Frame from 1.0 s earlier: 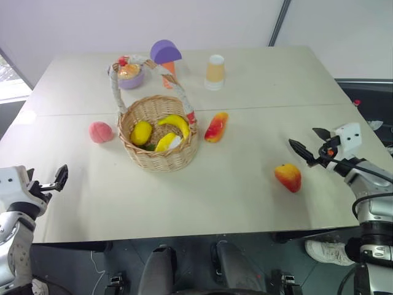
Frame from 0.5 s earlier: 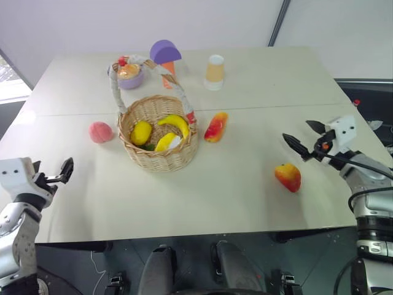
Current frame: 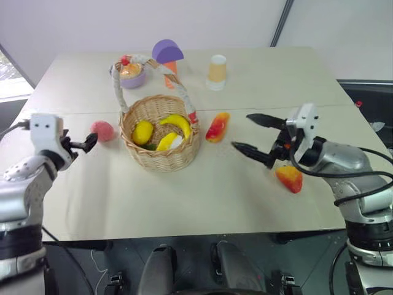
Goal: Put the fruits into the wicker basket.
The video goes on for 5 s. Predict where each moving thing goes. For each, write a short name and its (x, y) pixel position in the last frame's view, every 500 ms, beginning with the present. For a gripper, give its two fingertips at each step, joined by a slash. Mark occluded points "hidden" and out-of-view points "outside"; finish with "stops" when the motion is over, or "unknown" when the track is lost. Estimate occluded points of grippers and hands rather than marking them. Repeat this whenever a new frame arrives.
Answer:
pink peach: (101, 132) (101, 132) (100, 124) (116, 106) (152, 121) (157, 126) (158, 125) (155, 126) (154, 126) (156, 125) (159, 126)
long red-yellow mango: (217, 127) (217, 127) (219, 128) (220, 128) (214, 127) (212, 127) (218, 119) (226, 128) (148, 137) (149, 132) (152, 133)
yellow fruit with white band: (168, 143) (168, 143) (170, 143) (173, 142) (163, 143) (161, 143) (161, 143) (158, 144) (159, 144) (161, 144) (167, 143)
left gripper: (68, 130)/(96, 133) (91, 124)/(112, 126) (91, 116)/(114, 124) (106, 100)/(132, 114) (138, 110)/(158, 129) (140, 122)/(157, 145) (134, 126)/(152, 149) (114, 126)/(134, 145) (103, 133)/(124, 150) (104, 128)/(127, 147) (146, 129)/(163, 153)
right gripper: (231, 143)/(246, 116) (198, 169)/(206, 133) (200, 167)/(208, 132) (205, 160)/(216, 130) (208, 124)/(227, 117) (206, 120)/(225, 119) (213, 118)/(228, 116) (221, 136)/(234, 123) (143, 147)/(157, 126) (130, 129)/(152, 104) (231, 167)/(242, 141)

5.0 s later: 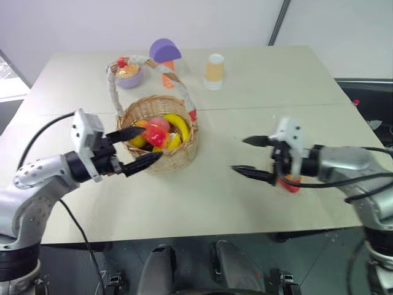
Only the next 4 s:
pink peach: (159, 126) (158, 126) (158, 126) hidden (152, 126) (152, 126) (168, 125) (244, 116) (307, 109)
long red-yellow mango: (152, 133) (150, 132) (150, 132) (149, 132) (145, 132) (145, 133) (160, 130) (235, 113) (297, 100)
round red-yellow mango: (288, 177) (286, 175) (285, 162) (165, 130) (169, 124) (175, 128) (192, 130) (262, 125) (319, 122)
wicker basket: (156, 125) (155, 125) (155, 125) (154, 125) (151, 125) (151, 125) (166, 123) (243, 111) (306, 102)
yellow lemon: (138, 137) (137, 137) (137, 137) (136, 137) (135, 138) (135, 138) (150, 135) (223, 116) (282, 101)
yellow banana: (177, 124) (176, 124) (176, 124) (174, 124) (168, 122) (168, 122) (183, 121) (257, 116) (319, 112)
yellow fruit with white band: (167, 143) (166, 143) (166, 143) (164, 143) (161, 144) (162, 143) (175, 140) (241, 128) (295, 119)
left gripper: (146, 129)/(163, 153) (204, 148)/(216, 181) (181, 145)/(193, 175) (117, 128)/(136, 149) (122, 127)/(142, 148) (128, 127)/(148, 146) (136, 127)/(155, 146) (156, 123)/(173, 143) (173, 120)/(187, 142)
right gripper: (231, 167)/(242, 141) (284, 183)/(300, 163) (273, 168)/(290, 155) (155, 141)/(172, 122) (136, 128)/(156, 101) (157, 116)/(177, 98) (190, 107)/(205, 99) (268, 110)/(279, 100) (332, 111)/(340, 102)

